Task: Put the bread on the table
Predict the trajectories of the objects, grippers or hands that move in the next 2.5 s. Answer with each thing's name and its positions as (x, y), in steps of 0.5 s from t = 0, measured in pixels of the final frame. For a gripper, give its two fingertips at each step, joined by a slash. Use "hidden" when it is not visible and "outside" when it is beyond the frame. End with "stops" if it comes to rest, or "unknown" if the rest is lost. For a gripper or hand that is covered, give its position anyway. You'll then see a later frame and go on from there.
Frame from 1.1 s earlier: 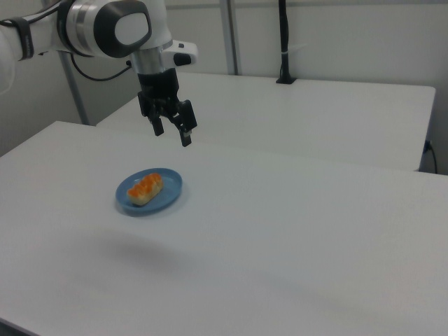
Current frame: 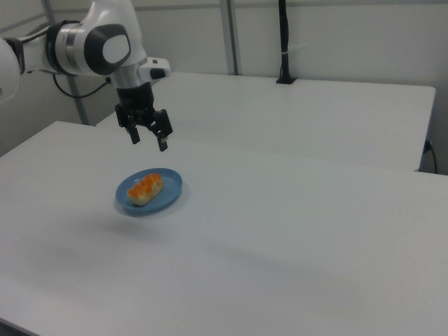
bread roll with orange top: (146, 189) (146, 189) (158, 196) (173, 206) (189, 215) (198, 246)
gripper: (164, 150)/(138, 144) (143, 177)/(125, 168) (149, 194)/(134, 185) (158, 182)/(148, 180) (191, 207)/(176, 206) (213, 243)/(193, 243)

